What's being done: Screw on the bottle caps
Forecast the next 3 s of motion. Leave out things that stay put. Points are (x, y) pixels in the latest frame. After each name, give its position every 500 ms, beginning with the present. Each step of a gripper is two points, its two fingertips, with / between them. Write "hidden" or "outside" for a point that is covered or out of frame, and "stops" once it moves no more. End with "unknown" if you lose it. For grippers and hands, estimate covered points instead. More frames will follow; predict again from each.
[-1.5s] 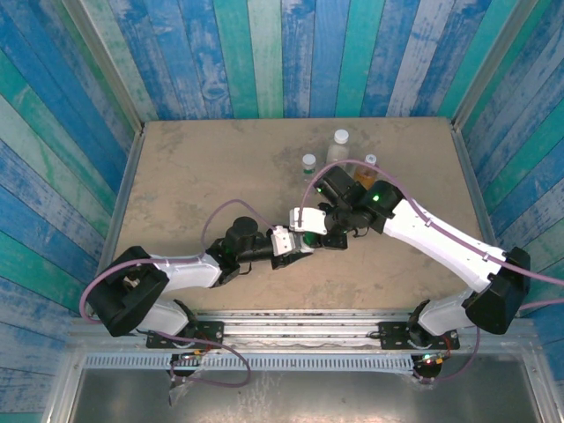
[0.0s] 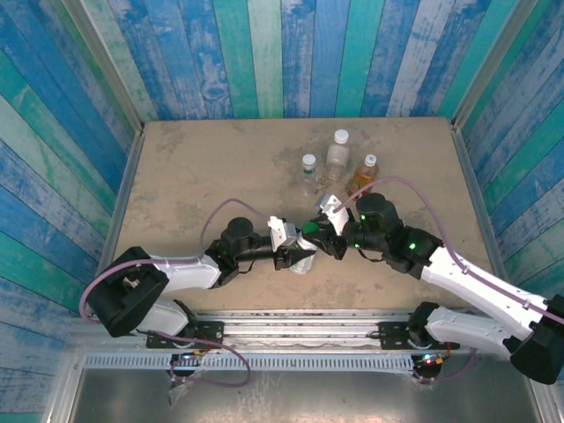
white bottle with green cap: (304, 249) (305, 222) (306, 200) stops
green bottle cap: (310, 229) (309, 201) (307, 179) stops
robot's left gripper: (311, 236)/(315, 252) (298, 225)/(310, 254) (279, 218)/(297, 243) (243, 194)/(269, 210) (192, 196)/(223, 200) (176, 191)/(205, 188) (176, 191)/(205, 188)
robot's right gripper: (304, 235)/(311, 224) (312, 213)/(321, 204) (302, 183)/(311, 175) (324, 174)/(353, 157) (376, 207)/(409, 202) (385, 192)/(416, 190) (384, 189)/(415, 187)

